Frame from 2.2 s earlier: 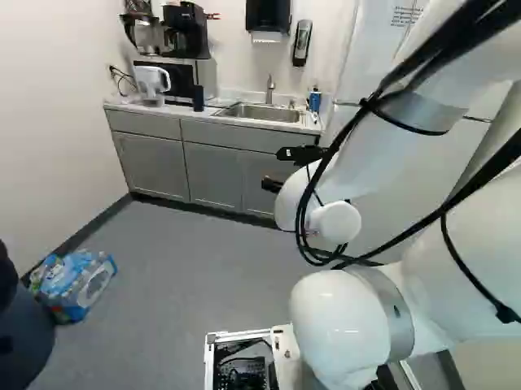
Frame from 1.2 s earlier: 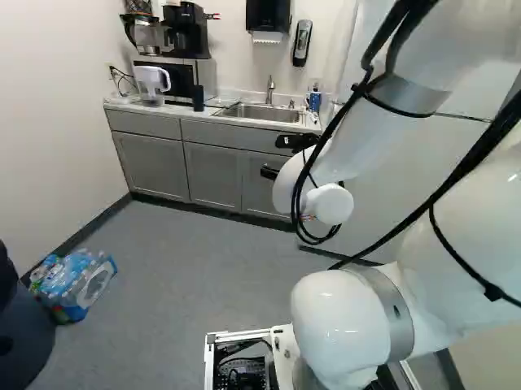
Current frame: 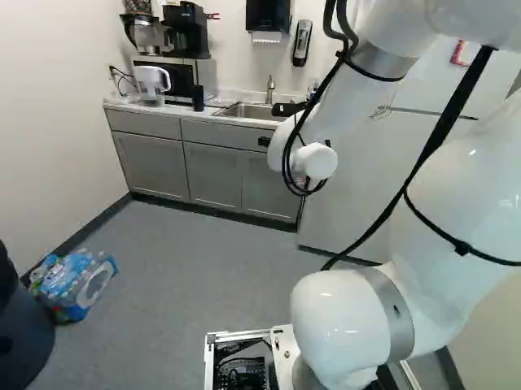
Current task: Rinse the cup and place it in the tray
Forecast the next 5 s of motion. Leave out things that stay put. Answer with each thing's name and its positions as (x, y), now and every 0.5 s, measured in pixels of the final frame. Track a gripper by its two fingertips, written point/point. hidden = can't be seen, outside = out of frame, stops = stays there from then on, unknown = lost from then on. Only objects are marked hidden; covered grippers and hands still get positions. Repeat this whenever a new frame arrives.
black robot gripper: (260, 141)/(306, 145) (259, 130)/(304, 134) (259, 120)/(302, 124) (259, 112)/(301, 116) (258, 105)/(299, 109) (258, 101)/(299, 104) (258, 97)/(299, 100) (258, 93)/(300, 96) (259, 86)/(301, 89) stops

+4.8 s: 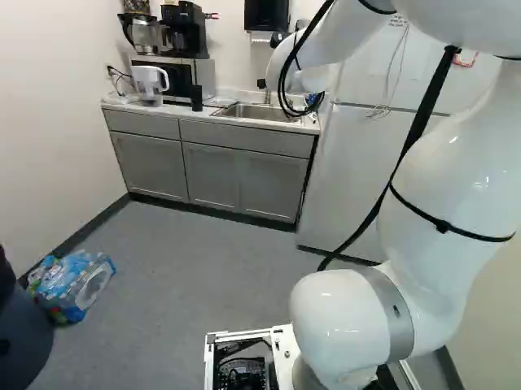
metal faucet handle: hidden (265, 80) (265, 80) (266, 81) (266, 82) hidden hidden hidden hidden hidden (304, 90)

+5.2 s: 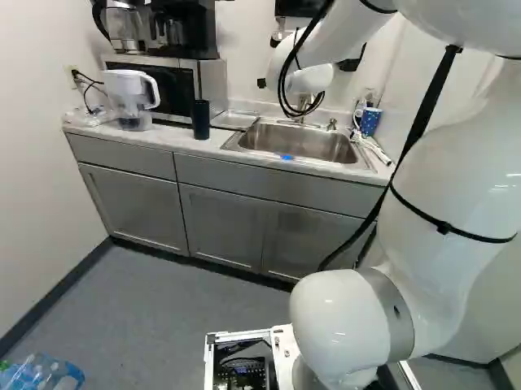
black robot gripper: (259, 83)/(302, 86) (259, 83)/(302, 86) (259, 83)/(302, 86) (259, 83)/(301, 86) (258, 82)/(300, 85) (258, 82)/(300, 85) (259, 83)/(300, 86) (261, 86)/(302, 89) (265, 89)/(306, 92) (269, 89)/(309, 92) (273, 89)/(312, 92)

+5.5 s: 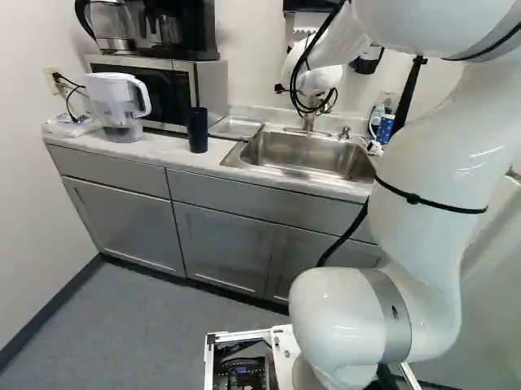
black robot gripper: (277, 89)/(315, 92) (280, 89)/(317, 92) (281, 87)/(318, 90) (283, 83)/(319, 86) (284, 80)/(319, 83) (283, 79)/(318, 82) (282, 79)/(317, 82) (279, 83)/(317, 87) (275, 87)/(317, 91) (271, 92)/(317, 96) (271, 104)/(321, 108)

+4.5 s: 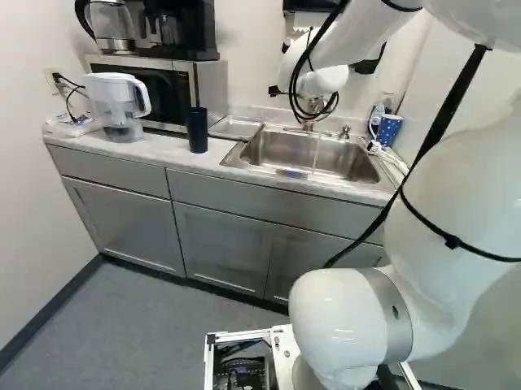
black robot gripper: (271, 92)/(317, 96) (271, 104)/(321, 108) (273, 115)/(324, 119) (277, 126)/(330, 130) (286, 130)/(339, 134) (296, 131)/(350, 135) (306, 132)/(359, 136) (307, 132)/(361, 136) (300, 132)/(354, 136) (287, 133)/(343, 137) (274, 134)/(331, 137)

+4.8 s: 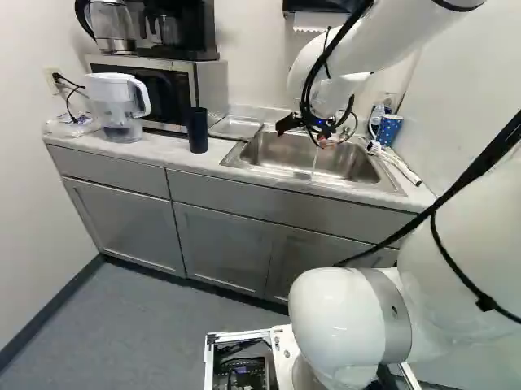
black robot gripper: (279, 133)/(336, 137) (266, 134)/(323, 138) (253, 135)/(309, 138) (239, 135)/(295, 138) (225, 135)/(282, 137) (209, 136)/(265, 137) (191, 135)/(247, 136) (188, 134)/(241, 136) (184, 134)/(236, 136) (182, 133)/(231, 135) (180, 132)/(226, 134)

